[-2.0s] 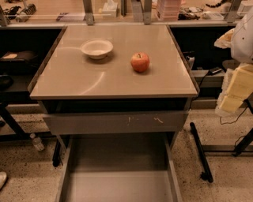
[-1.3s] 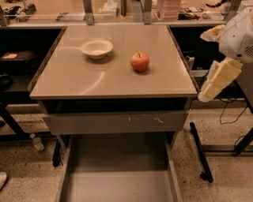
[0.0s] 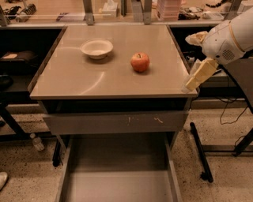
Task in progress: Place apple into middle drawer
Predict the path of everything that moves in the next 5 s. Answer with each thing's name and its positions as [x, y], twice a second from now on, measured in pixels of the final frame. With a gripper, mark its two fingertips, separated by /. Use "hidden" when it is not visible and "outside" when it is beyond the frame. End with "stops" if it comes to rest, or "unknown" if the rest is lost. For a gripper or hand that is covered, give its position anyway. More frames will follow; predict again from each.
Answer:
yellow-fingered robot gripper: [184, 90]/[186, 39] [173, 86]/[180, 40] [163, 81]/[173, 42] [153, 78]/[167, 43] [147, 76]/[160, 44] [142, 75]/[154, 45] [138, 72]/[149, 48] [138, 70]/[146, 51] [138, 67]/[144, 53] [139, 69]/[144, 54] [141, 69]/[147, 53]

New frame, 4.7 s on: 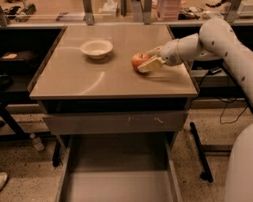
red apple: [141, 63] [143, 65] [144, 73] [159, 104] [169, 138] [162, 146] [155, 153] [145, 162] [138, 164] [134, 168] [132, 173]
yellow-fingered robot gripper: [139, 69]/[145, 54] [141, 73]/[147, 55] [142, 86]/[148, 61] [156, 118]/[163, 91] [166, 152]/[174, 125] [159, 159]/[166, 133] [151, 166]/[158, 142] [142, 173]/[148, 151] [135, 174]/[141, 154] [131, 178]/[137, 158] [129, 183]/[134, 163]

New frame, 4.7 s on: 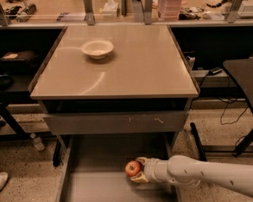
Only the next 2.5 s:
red apple: [134, 169] [131, 175] [130, 177] [130, 177] [133, 176] [136, 176]
yellow-fingered robot gripper: [130, 179]/[136, 159] [129, 185]/[133, 165] [128, 187]/[132, 167] [128, 187]/[132, 167] [128, 189]/[134, 162] [129, 192]/[136, 159]

